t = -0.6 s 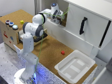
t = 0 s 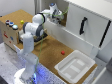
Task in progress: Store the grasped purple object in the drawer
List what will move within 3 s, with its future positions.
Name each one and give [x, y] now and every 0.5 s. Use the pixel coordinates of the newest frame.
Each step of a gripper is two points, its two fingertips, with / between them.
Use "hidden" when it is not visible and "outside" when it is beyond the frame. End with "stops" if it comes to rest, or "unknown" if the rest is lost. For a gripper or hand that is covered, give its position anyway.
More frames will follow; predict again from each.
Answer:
purple object: [58, 20] [56, 18] hidden hidden hidden hidden hidden
gripper: [60, 19]/[57, 18] [58, 18]/[56, 17] [52, 18]/[50, 18] [45, 21]/[42, 20] [37, 23]/[35, 23] [34, 28]/[32, 28] [32, 30]/[30, 31]

